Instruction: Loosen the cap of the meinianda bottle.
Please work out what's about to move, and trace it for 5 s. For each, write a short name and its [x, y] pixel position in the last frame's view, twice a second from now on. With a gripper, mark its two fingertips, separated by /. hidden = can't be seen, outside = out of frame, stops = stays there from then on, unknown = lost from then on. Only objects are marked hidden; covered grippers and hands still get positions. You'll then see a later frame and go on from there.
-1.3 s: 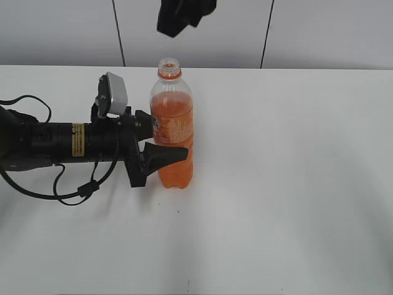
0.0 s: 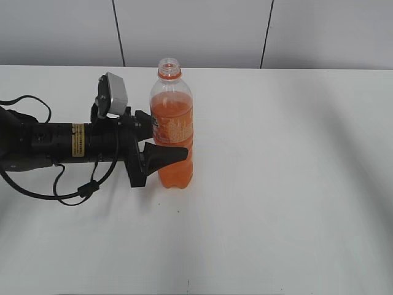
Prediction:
orange bottle cap: hidden hidden [362, 119] [350, 141] [339, 162] [335, 168] stops
robot's left gripper: [177, 135]/[183, 152] [177, 135]/[182, 152] [176, 135]/[182, 152] [176, 133]/[182, 150] [176, 133]/[182, 149] [174, 134]/[182, 152] [171, 139]/[180, 162] [149, 142]/[154, 166] [106, 115]/[115, 140] [35, 51]/[61, 70] outside
robot's right gripper: outside [379, 54]/outside [349, 129]/[365, 130] [333, 167]/[348, 169] [323, 169]/[353, 170] [326, 148]/[359, 150] [330, 138]/[363, 139] [330, 136]/[363, 139] [334, 120]/[368, 122] [340, 72]/[375, 74] [355, 50]/[390, 47]

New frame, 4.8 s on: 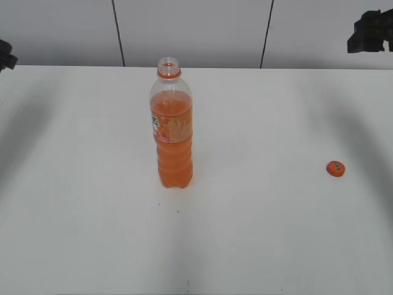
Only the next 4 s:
robot's left gripper: outside/[0, 60] outside outside outside outside outside stops
robot's right gripper: [349, 54]/[384, 51] [377, 62]/outside outside outside outside outside stops

